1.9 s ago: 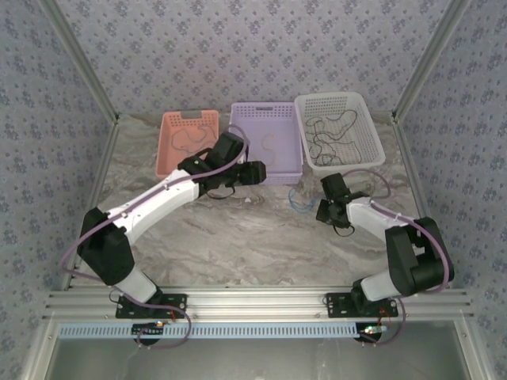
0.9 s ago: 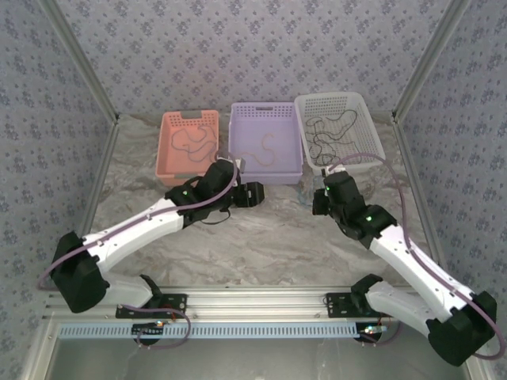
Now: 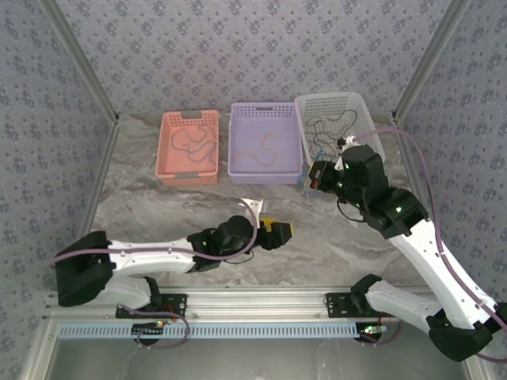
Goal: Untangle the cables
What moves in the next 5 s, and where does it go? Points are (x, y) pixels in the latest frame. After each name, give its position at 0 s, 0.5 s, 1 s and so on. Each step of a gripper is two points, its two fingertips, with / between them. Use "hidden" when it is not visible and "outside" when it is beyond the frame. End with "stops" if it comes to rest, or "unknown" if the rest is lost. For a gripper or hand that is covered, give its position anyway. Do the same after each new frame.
blue cable: (313, 173) (299, 179) (292, 181) (290, 181) (297, 181) (317, 174) (330, 167) (331, 167) (333, 205) (318, 223) (292, 200)
robot's left gripper: (277, 222)/(292, 225) (286, 210)/(307, 217) (284, 203)/(303, 208) (286, 201)/(299, 203) (289, 200)/(289, 200) (299, 229)/(299, 229) (317, 244)/(317, 244) (317, 243)/(317, 243) (322, 243)/(322, 243) (310, 222)/(310, 222) (279, 184)/(279, 184)
robot's right gripper: (313, 168)/(313, 168) (300, 173)/(301, 173) (292, 173)/(293, 173) (294, 170)/(294, 170) (301, 163)/(302, 163) (330, 112)/(331, 112) (333, 93)/(333, 93) (330, 92)/(330, 93) (350, 111)/(352, 123) (351, 145)/(357, 153) (300, 199)/(304, 204)

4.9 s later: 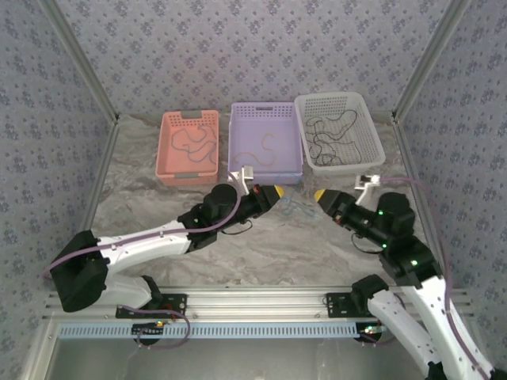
blue cable: (293, 202) (288, 196) (282, 190) (279, 188) (280, 190) (278, 199) (278, 203) (284, 203) (284, 198) (278, 203) (283, 211)
robot's left gripper: (282, 191)/(282, 191) (277, 181)/(277, 181) (276, 180)/(276, 180) (278, 181)/(278, 181) (277, 183)/(278, 182) (267, 184)/(271, 179) (274, 192)/(279, 186) (281, 190)/(281, 190) (278, 186)/(278, 186) (274, 194)/(274, 194) (278, 198)/(278, 198)
robot's right gripper: (315, 193)/(319, 197) (284, 192)/(286, 198) (281, 189)/(282, 193) (281, 188)/(282, 192) (283, 191)/(283, 191) (287, 194)/(287, 194) (287, 193)/(287, 194) (293, 192)/(293, 193) (304, 190)/(311, 192) (294, 204)/(298, 208) (279, 209)/(282, 214)

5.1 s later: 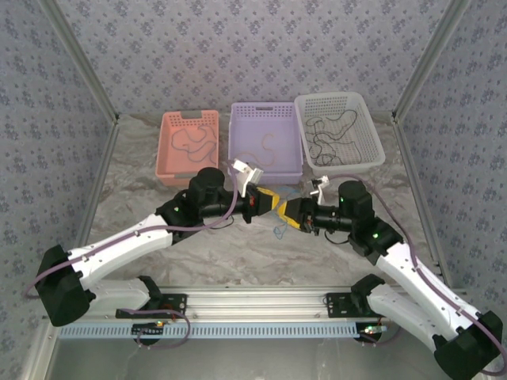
blue cable: (284, 212) (282, 209) (281, 207) (302, 202) (324, 209) (330, 212) (331, 209) (329, 207) (325, 205) (320, 203) (294, 187)
robot's left gripper: (278, 198)/(278, 198) (279, 198)/(279, 198) (266, 195)/(266, 195) (277, 189)/(283, 186) (278, 211)/(287, 211) (294, 212)/(304, 222) (291, 209)/(299, 220) (297, 214)/(302, 222) (300, 217)/(300, 217) (274, 202)/(274, 202) (202, 190)/(202, 190)
robot's right gripper: (278, 211)/(281, 215) (280, 212)/(280, 212) (304, 205)/(304, 205) (328, 183)/(328, 183) (365, 194)/(365, 194) (362, 197)/(362, 197) (359, 193)/(359, 193) (358, 193)/(359, 193) (358, 193)/(359, 193) (368, 195)/(368, 195) (380, 185)/(380, 185)

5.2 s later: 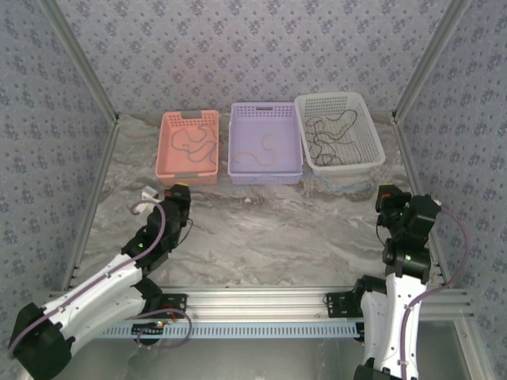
blue cable: (284, 180) (263, 188) (160, 203) (171, 188) (203, 125) (186, 123) (192, 131) (197, 140) (201, 145) stops
robot's left gripper: (183, 184)/(183, 184) (147, 179)/(147, 179) (138, 186)/(138, 186) (141, 145)/(141, 145) (145, 67)/(145, 67) (150, 50)/(150, 50) (164, 70)/(164, 70) (180, 97)/(180, 97) (185, 121)/(185, 120) (164, 134)/(182, 116) (162, 156)/(187, 140)
robot's right gripper: (381, 185)/(381, 186) (381, 195)/(381, 195) (381, 200)/(381, 200) (355, 168)/(355, 169) (317, 169)/(326, 174) (287, 173)/(302, 172) (280, 175)/(294, 174) (278, 178)/(293, 177) (273, 180)/(288, 179) (275, 180)/(290, 178) (306, 180)/(334, 179)

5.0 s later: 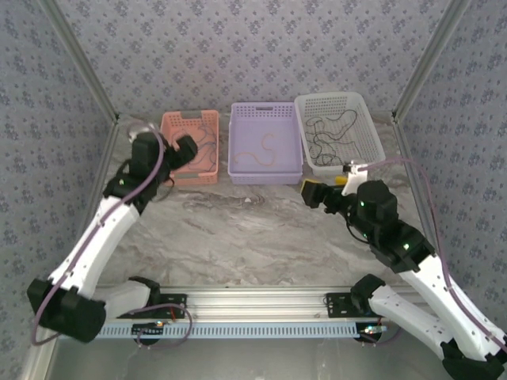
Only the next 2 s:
robot's left gripper: (162, 157)/(187, 142) (145, 201)/(175, 191) (134, 197)/(163, 190) (136, 193)/(163, 187) (136, 185)/(163, 179)
robot's right gripper: (307, 181)/(335, 179) (352, 196)/(386, 202) (355, 203)/(383, 210) (340, 184)/(367, 187) (341, 178)/(369, 181)

